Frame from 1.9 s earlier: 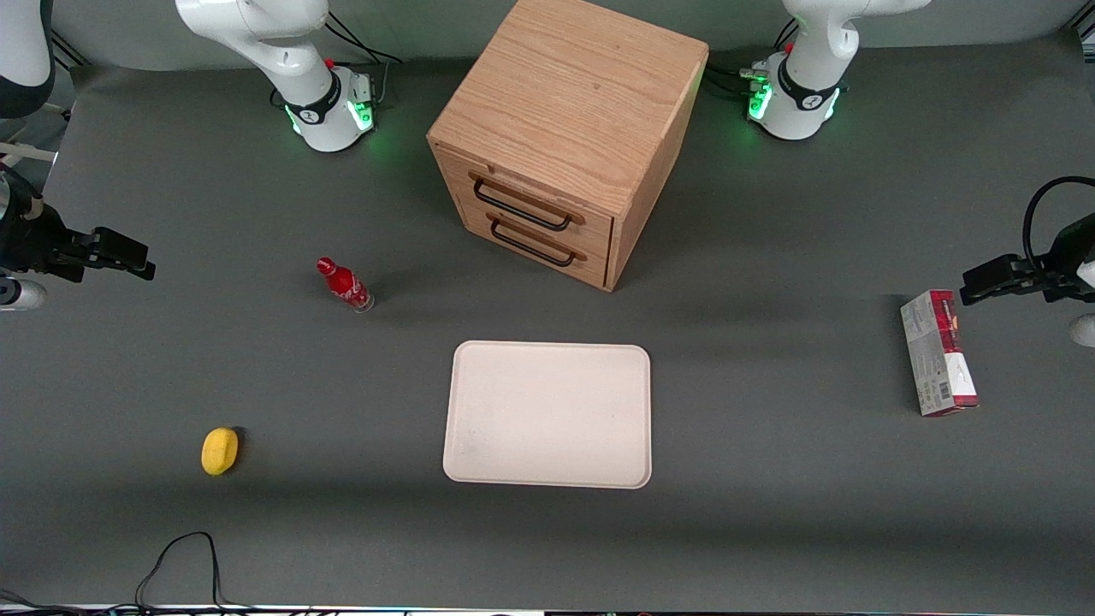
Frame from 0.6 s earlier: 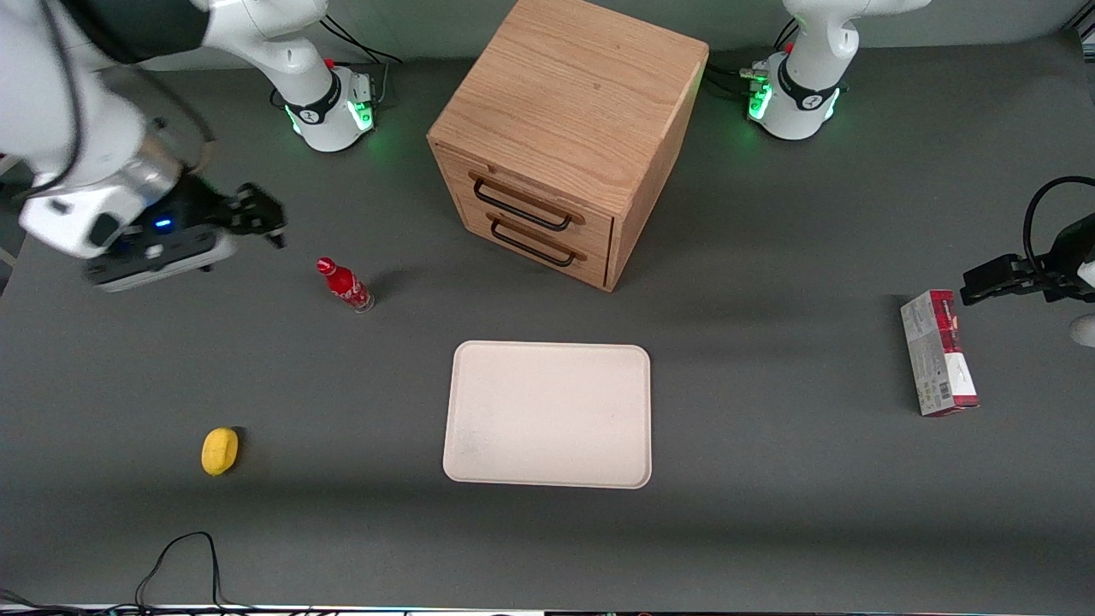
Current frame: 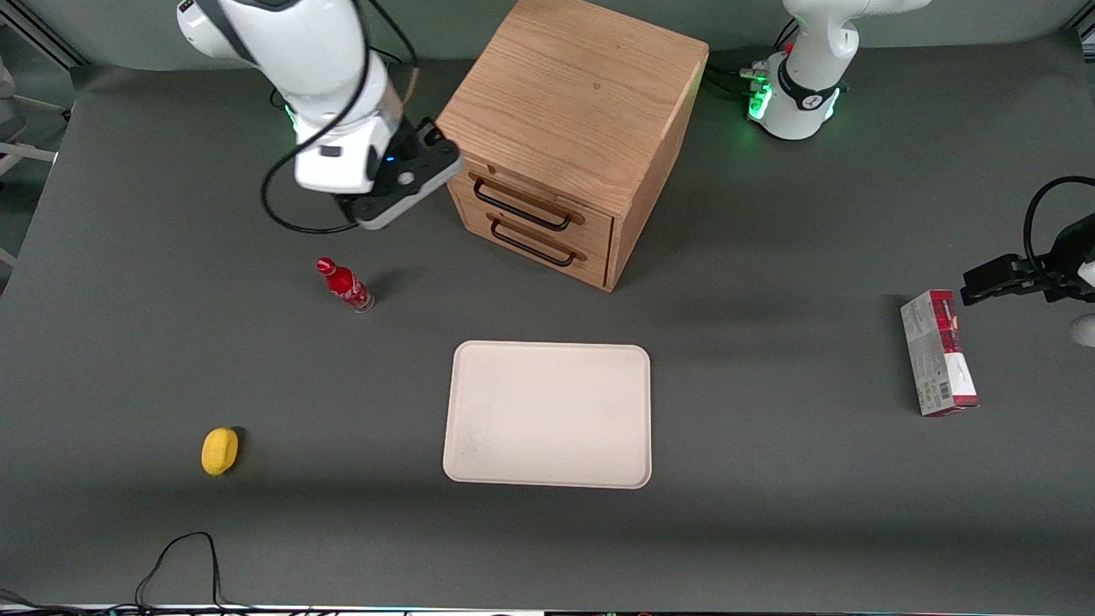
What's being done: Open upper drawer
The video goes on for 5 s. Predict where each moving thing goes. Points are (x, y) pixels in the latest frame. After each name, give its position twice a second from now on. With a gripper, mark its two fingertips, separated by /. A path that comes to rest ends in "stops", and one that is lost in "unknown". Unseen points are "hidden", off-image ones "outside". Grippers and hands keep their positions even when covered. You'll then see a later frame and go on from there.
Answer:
upper wooden drawer with black handle: (559, 135) (559, 135) (559, 135) (559, 135) (559, 135) (559, 135) (559, 135) (559, 135) (559, 136) (556, 142) (547, 157)
left gripper: (457, 151)/(436, 132) (517, 147)/(491, 135) (532, 154)/(504, 140) (533, 156)/(506, 144) (534, 167)/(507, 155) (533, 185)/(508, 173) (533, 195)/(508, 184) (531, 205)/(510, 195) (526, 211)/(515, 206) (521, 218)/(513, 215) (513, 235)/(504, 232)

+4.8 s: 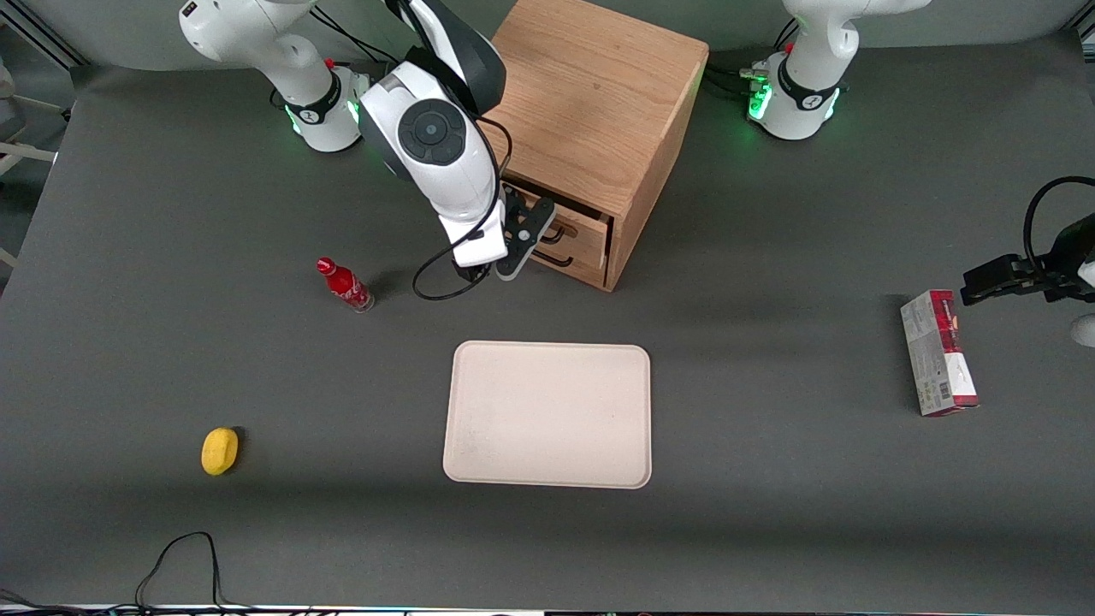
upper wooden drawer with black handle: (551, 151) (540, 170) (530, 190) (520, 210) (508, 230) (496, 249) (488, 265) stops
left gripper: (517, 228)/(508, 224) (505, 250)/(496, 246) (492, 272)/(484, 267) (480, 293)/(472, 288) (467, 315)/(459, 309) (455, 335)/(446, 330) (443, 351)/(434, 345) (443, 349)/(423, 335) (417, 343)/(396, 326) (374, 326)/(360, 304) (304, 305)/(295, 280)

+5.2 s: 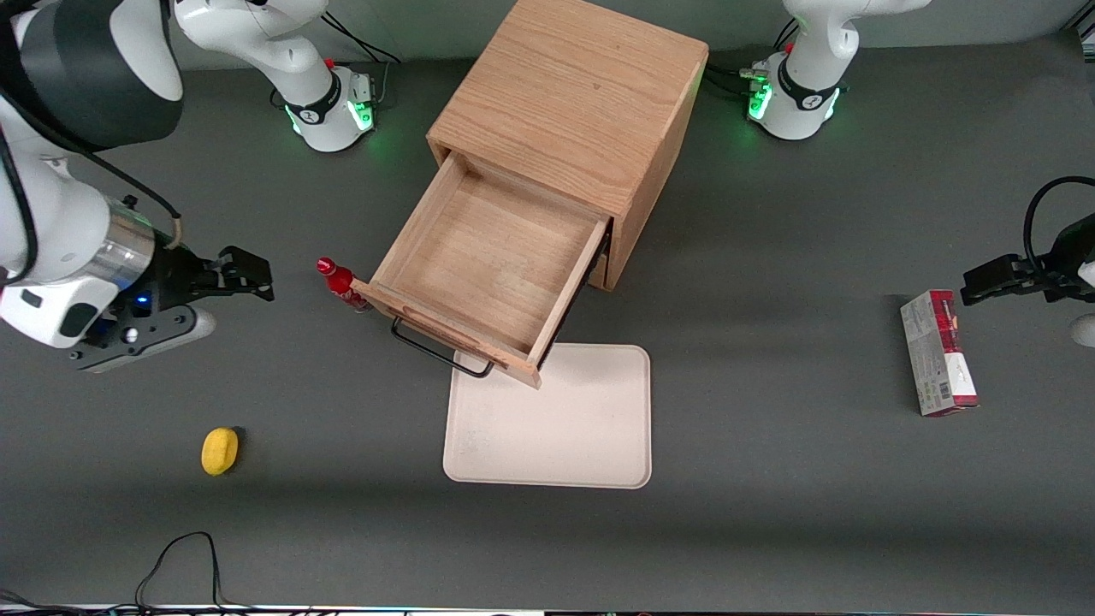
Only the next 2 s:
left gripper: (274, 296)/(267, 270) (205, 275)/(199, 252) (170, 265)/(163, 243) (154, 268)/(147, 247) (154, 269)/(147, 248)

